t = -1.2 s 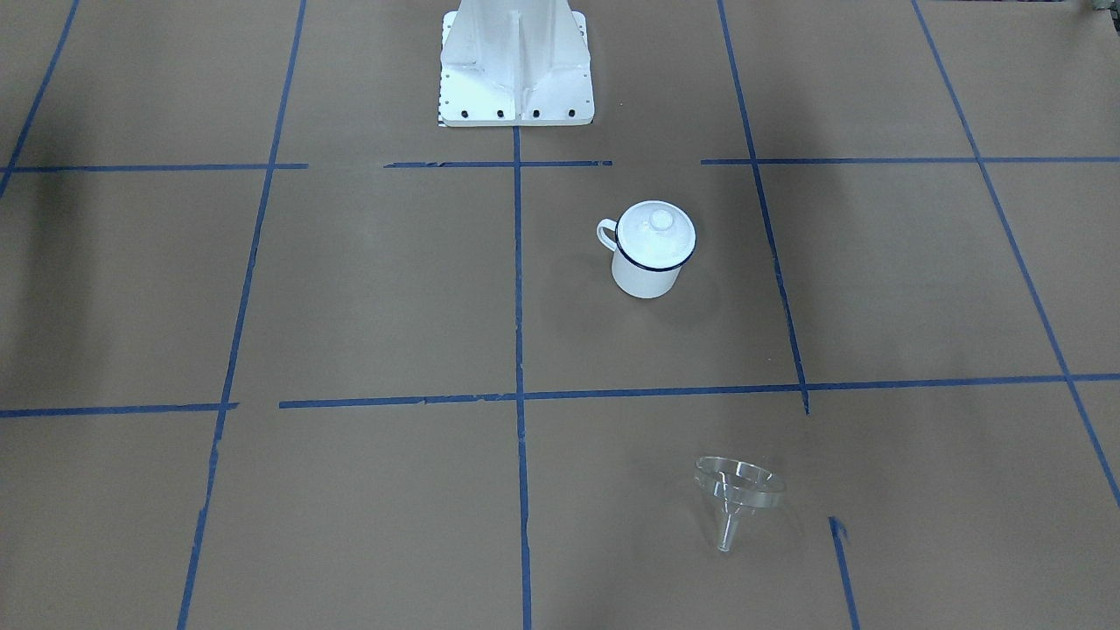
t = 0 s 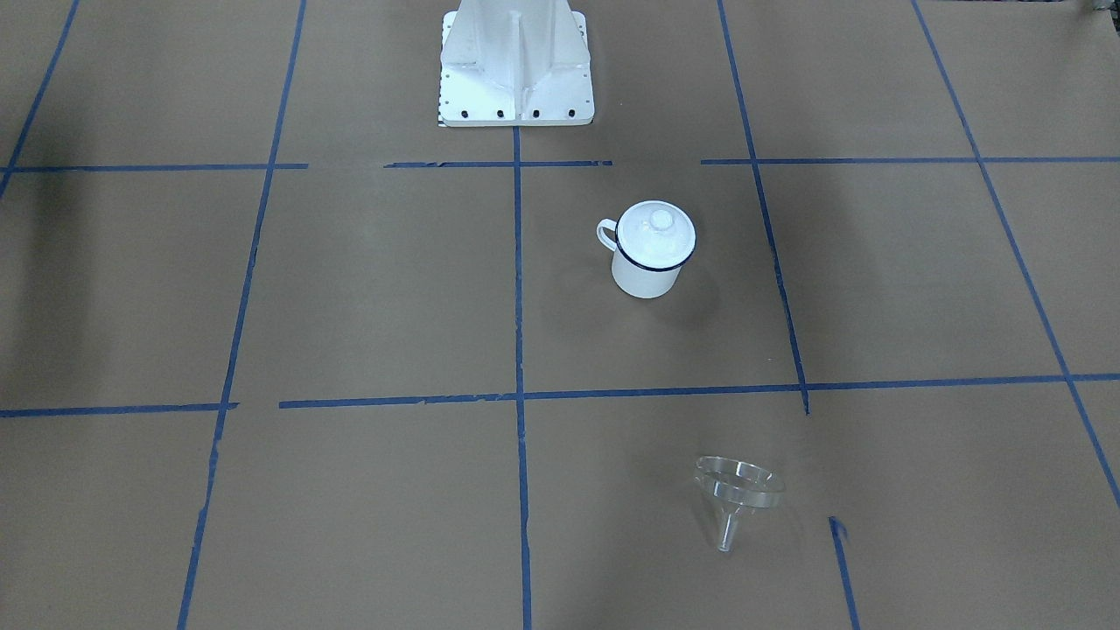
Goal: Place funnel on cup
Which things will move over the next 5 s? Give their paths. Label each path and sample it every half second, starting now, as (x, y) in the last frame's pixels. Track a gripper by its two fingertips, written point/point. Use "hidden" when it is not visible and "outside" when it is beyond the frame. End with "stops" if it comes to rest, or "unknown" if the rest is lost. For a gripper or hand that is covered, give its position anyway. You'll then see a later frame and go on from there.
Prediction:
white round lid with knob: (656, 231) (656, 231) (656, 231) (656, 231) (656, 231) (656, 231) (656, 231) (658, 233) (659, 235) (685, 237) (743, 240)
robot's left gripper: outside outside/(1082, 216) (939, 239)/(867, 227) (759, 220)/(693, 220) (700, 203)/(640, 209) (686, 208)/(629, 215) (682, 217)/(628, 223) (678, 220)/(633, 226) (672, 223)/(649, 226) (728, 201)/(701, 202) (792, 208)/(767, 206)

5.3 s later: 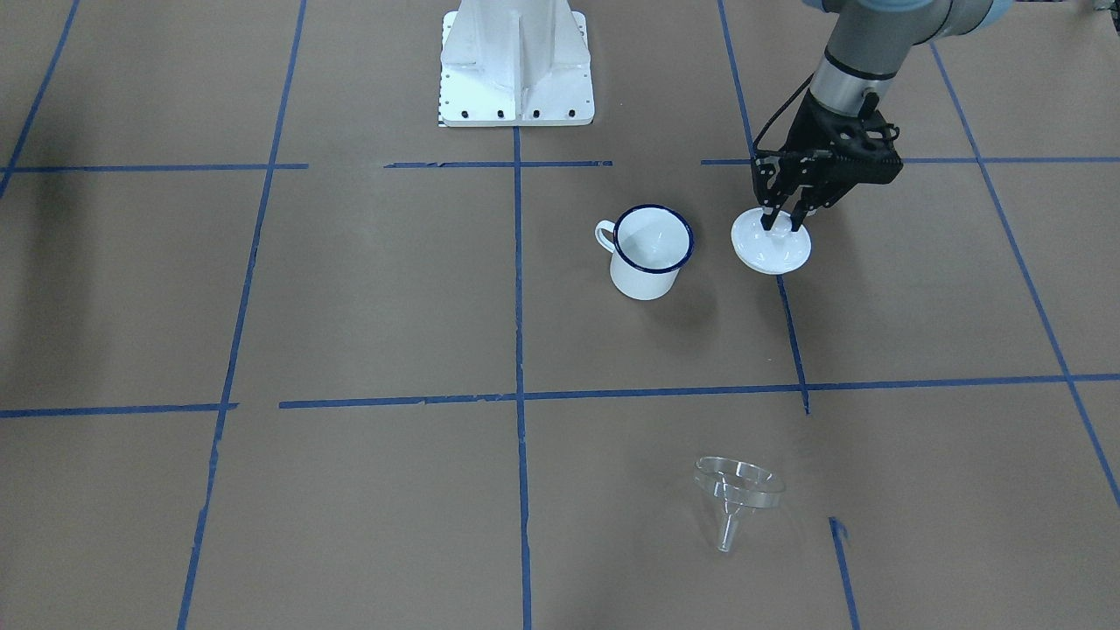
white round lid with knob: (772, 241) (760, 253) (748, 264) stops
clear funnel: (737, 493) (737, 493) (737, 493) (737, 493) (737, 493) (737, 494) (742, 497) (747, 500) (752, 504) (742, 496) (735, 418)
robot's left gripper: (788, 228)/(765, 227) (767, 256)/(746, 256) (759, 258)/(738, 258) (762, 261)/(732, 260) (768, 254)/(712, 252) (745, 302)/(709, 313) (739, 417)/(727, 446) (756, 477)/(750, 510) (758, 509)/(757, 514) (743, 504)/(743, 505) (704, 413)/(703, 414)

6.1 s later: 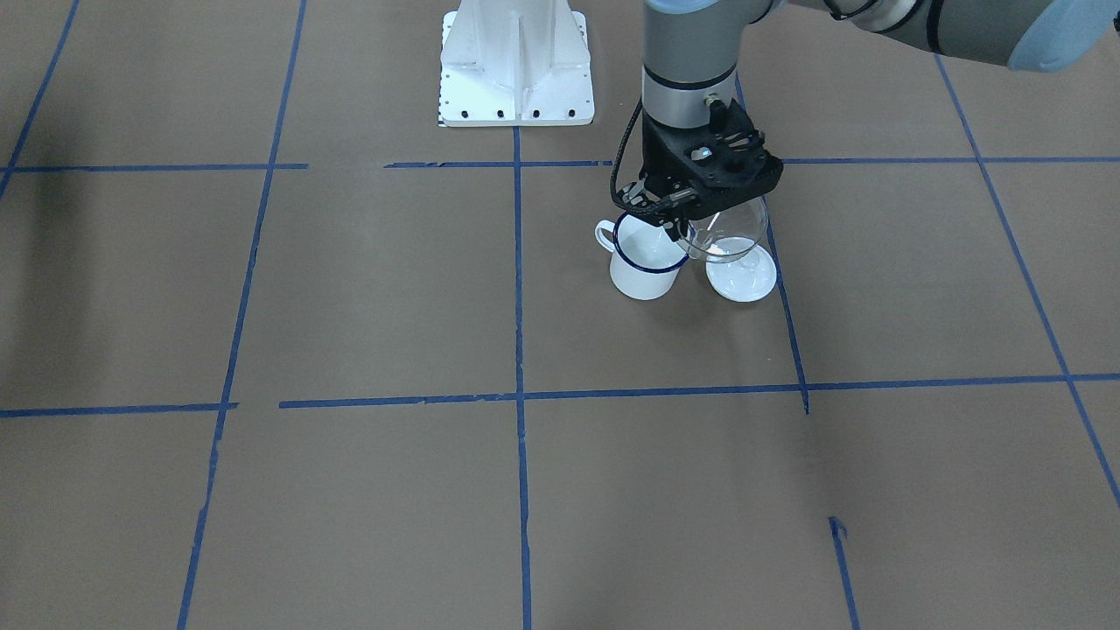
clear funnel: (723, 229) (693, 230) (665, 231) stops
robot's left gripper: (680, 235)/(677, 236) (639, 234)/(636, 235) (627, 237)/(624, 238) (625, 235)/(623, 236) (626, 235)/(620, 236) (643, 221)/(601, 232) (731, 210)/(656, 211) (990, 245)/(901, 229) outside outside outside

